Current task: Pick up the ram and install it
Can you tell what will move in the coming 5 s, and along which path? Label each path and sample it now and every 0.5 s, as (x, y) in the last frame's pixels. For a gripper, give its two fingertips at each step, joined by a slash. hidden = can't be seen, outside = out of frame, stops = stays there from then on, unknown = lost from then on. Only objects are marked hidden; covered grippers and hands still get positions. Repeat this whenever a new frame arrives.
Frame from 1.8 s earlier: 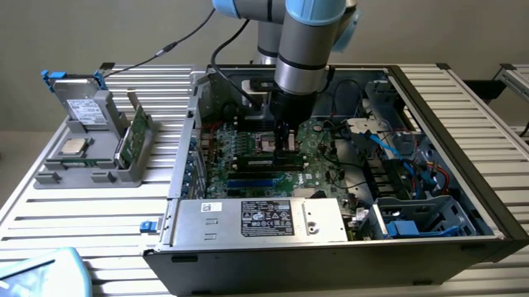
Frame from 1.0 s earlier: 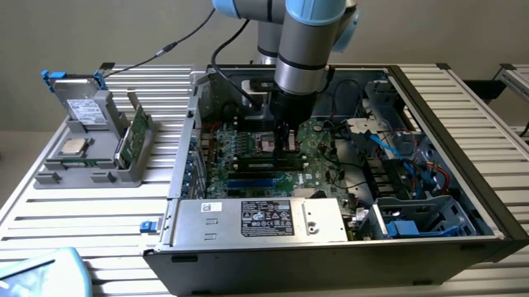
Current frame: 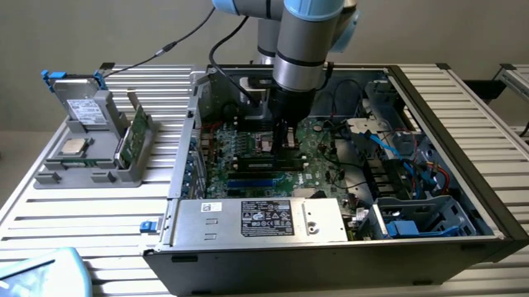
gripper: (275, 153)/(278, 164) (270, 150)/(272, 160) (268, 149)/(270, 159) (269, 151)/(270, 157) (269, 154)/(269, 154) (269, 154)/(269, 154) (269, 154)/(269, 154) (273, 154)/(273, 154) (282, 156)/(282, 156) (287, 156)/(288, 156) (288, 156)/(288, 156)

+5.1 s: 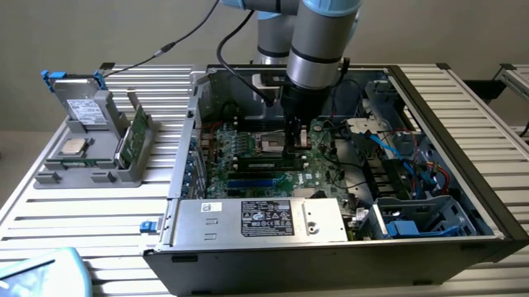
gripper: (288, 156)/(288, 156) (288, 157)/(288, 157) (288, 158)/(288, 159) (288, 159)/(288, 159) (288, 157)/(288, 157) (280, 155)/(280, 155) (270, 155)/(270, 155) (266, 155)/(266, 155) stops

